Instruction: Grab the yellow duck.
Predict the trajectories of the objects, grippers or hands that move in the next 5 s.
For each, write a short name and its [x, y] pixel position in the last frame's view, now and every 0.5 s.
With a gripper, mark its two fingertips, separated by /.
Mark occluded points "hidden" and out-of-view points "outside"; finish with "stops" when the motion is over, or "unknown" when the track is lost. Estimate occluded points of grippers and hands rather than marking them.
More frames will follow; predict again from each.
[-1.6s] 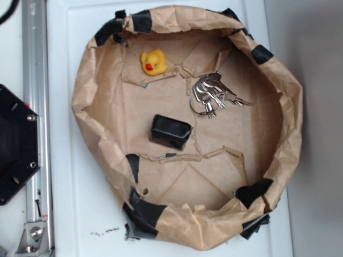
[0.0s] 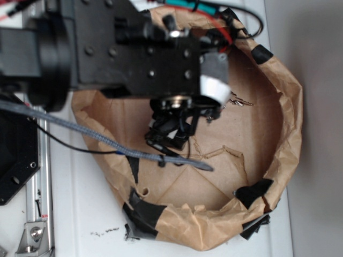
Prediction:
black box: [170, 132] [163, 128] [156, 124] [155, 123] [155, 123] stops
robot's right gripper: [196, 56]/[178, 104] [202, 55]/[175, 96] [185, 36]/[164, 84] [186, 44]/[165, 92] [183, 61]/[160, 102] [183, 54]/[158, 91] [177, 49]/[156, 87] [179, 48]/[155, 94] [166, 46]/[141, 87] [177, 37]/[150, 75] [184, 36]/[158, 70]

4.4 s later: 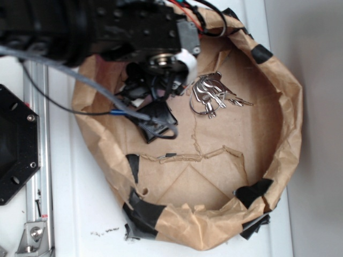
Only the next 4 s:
robot's right gripper: [174, 39]/[147, 77] [182, 35]/[156, 70] [182, 43]/[161, 69] [171, 52]/[162, 66] [170, 49]/[163, 62] [166, 37]/[149, 66] [162, 35]/[137, 74] [155, 29]/[131, 67] [156, 26]/[138, 56]

